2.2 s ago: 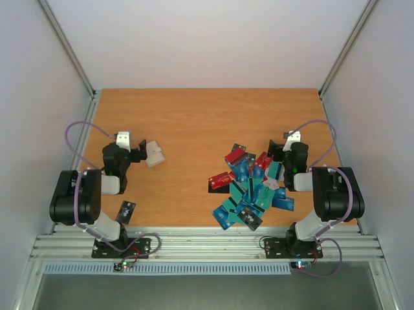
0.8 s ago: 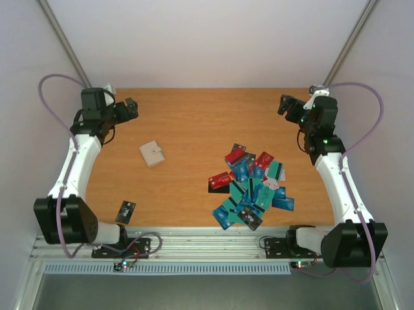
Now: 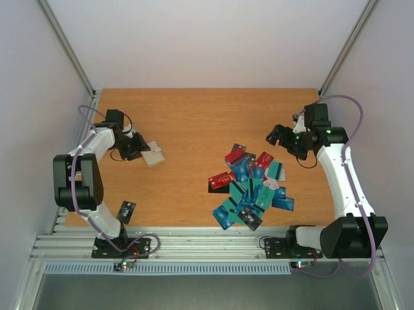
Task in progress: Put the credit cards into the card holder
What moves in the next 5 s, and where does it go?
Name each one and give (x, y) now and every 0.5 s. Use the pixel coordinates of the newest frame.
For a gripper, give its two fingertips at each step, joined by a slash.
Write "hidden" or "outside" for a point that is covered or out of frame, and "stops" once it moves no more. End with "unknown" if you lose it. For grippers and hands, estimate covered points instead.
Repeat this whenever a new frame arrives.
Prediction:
beige card holder: (152, 154) (152, 153) (153, 151) (164, 144) (190, 137) (211, 137) (217, 139) (214, 134) (212, 122) stops
robot's left gripper: (143, 154)/(150, 149) (143, 162)/(149, 158) (148, 160)/(150, 158) (158, 153)/(158, 153) (184, 143)/(185, 143) (203, 147)/(203, 147) (205, 147)/(207, 147) (206, 128)/(204, 128) (203, 124)/(200, 122) (204, 133)/(203, 133) (207, 129)/(206, 129)
robot's right gripper: (265, 144)/(286, 145) (265, 148)/(287, 149) (265, 149)/(287, 150) (256, 145)/(276, 146) (228, 143)/(239, 142) (221, 139)/(227, 138) (222, 136)/(223, 136) (219, 131)/(219, 131) (218, 119)/(218, 119) stops

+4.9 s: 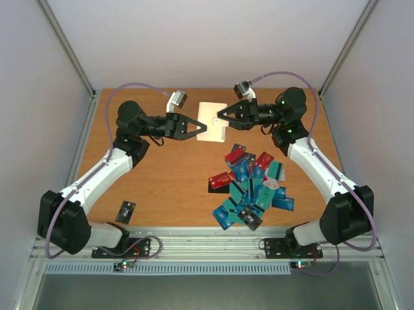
beige card holder: (212, 122) (208, 123) (205, 130) (207, 133) (207, 136) (206, 137) (206, 137) (206, 139) (205, 141) (208, 139) (210, 135)
robot's left gripper: (206, 130)/(206, 129) (203, 128)/(203, 128) (202, 135)/(203, 135) (204, 139)/(205, 140) (205, 142)/(206, 142) (204, 143)/(206, 143) (205, 143)/(206, 143) (204, 146)/(205, 146) (204, 146)/(206, 147) (205, 147)/(206, 147) (206, 140)/(207, 141)
robot's right gripper: (218, 121)/(216, 120) (223, 128)/(232, 122) (223, 135)/(231, 130) (211, 139)/(219, 135) (210, 139)/(216, 136) (213, 139)/(213, 139) (208, 142)/(216, 138) (209, 145)/(213, 144) (211, 144)/(211, 144) (211, 146)/(211, 146) (231, 164)/(232, 163)

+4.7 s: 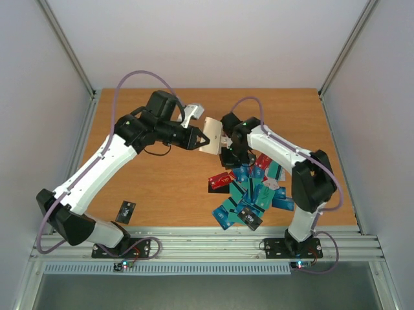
beige card holder: (211, 136) (208, 134) (211, 132) (214, 132) (215, 134) (214, 138) (210, 146) (204, 160) (199, 174) (197, 181) (195, 181)
robot's left gripper: (208, 142)/(209, 142) (204, 140)/(206, 140) (207, 138)/(208, 139) (210, 138)/(211, 138) (212, 140)/(213, 141) (209, 146)/(210, 146) (197, 152)/(203, 153) (165, 171)/(186, 172) (168, 177)/(187, 176) (175, 182)/(188, 181) (188, 181)/(188, 181)
robot's right gripper: (226, 168)/(226, 168) (239, 149)/(245, 147) (229, 142)/(239, 137) (225, 139)/(230, 137) (225, 138)/(227, 138) (222, 144)/(223, 144) (215, 153)/(215, 153) (201, 174)/(202, 174) (206, 176)/(207, 176) (217, 178)/(218, 178) (226, 184)/(226, 184)

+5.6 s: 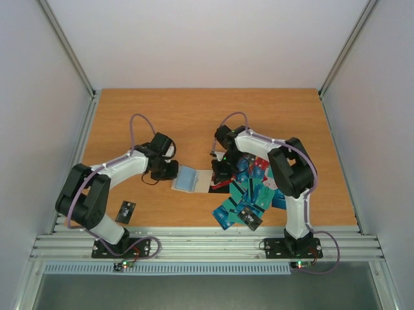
robot's left gripper: (176, 176)/(176, 176) (160, 170)/(171, 170) (189, 174)/(196, 175) (194, 179)/(201, 180) (201, 177)/(207, 178) (211, 174)/(216, 176) (231, 200)/(235, 203) (241, 214)/(245, 216) stops
robot's right gripper: (215, 184)/(215, 184) (207, 185)/(208, 185) (206, 184)/(208, 184) (214, 171)/(222, 170) (234, 182)/(251, 183) (242, 204)/(261, 208) (247, 224)/(266, 232) (246, 224)/(262, 231) (245, 223)/(259, 230) (248, 226)/(256, 229) (249, 225)/(254, 228)

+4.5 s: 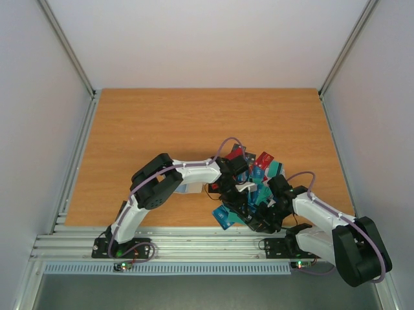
black VIP card: (250, 218) (250, 218) (250, 214) (247, 204) (244, 173) (242, 127) (239, 103) (237, 95) (236, 88) (231, 94) (225, 107)
robot's left gripper: (243, 215)/(247, 217) (243, 216)/(247, 218) (243, 216)/(247, 218) (240, 206)/(244, 207) (231, 162)/(238, 164) (219, 129)/(228, 126) (224, 108)/(230, 102) (230, 97)/(233, 92) (233, 92)/(234, 91) (233, 92)/(233, 92) (218, 106)/(218, 106)
robot's right gripper: (248, 226)/(256, 229) (249, 225)/(254, 227) (249, 219)/(252, 221) (248, 210)/(248, 210) (246, 181)/(246, 181) (241, 135)/(241, 135) (238, 112)/(238, 112) (237, 102)/(237, 102) (236, 101)/(236, 101) (235, 103)/(241, 109) (239, 128)/(242, 127)

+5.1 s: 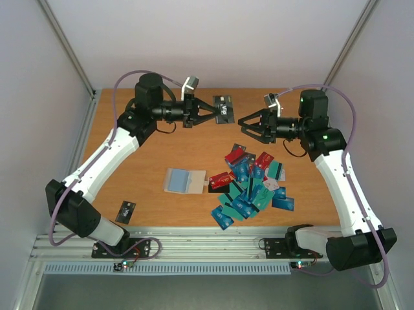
black VIP card: (224, 110) (223, 119) (222, 121) (222, 121) (215, 137) (199, 164) (196, 181) (195, 189) (193, 188) stops
robot's left gripper: (219, 113)/(219, 113) (217, 122)/(217, 122) (216, 124)/(216, 124) (216, 124)/(216, 124) (200, 133)/(204, 131) (180, 165)/(180, 165) (176, 173)/(176, 173) (175, 176)/(175, 176) (173, 177)/(173, 177) stops
robot's right gripper: (238, 128)/(241, 127) (231, 128)/(230, 128) (227, 124)/(227, 123) (226, 124)/(226, 124) (220, 138)/(220, 138) (203, 168)/(203, 168) (197, 183)/(197, 183) (196, 188)/(196, 188) (194, 186)/(194, 186) stops

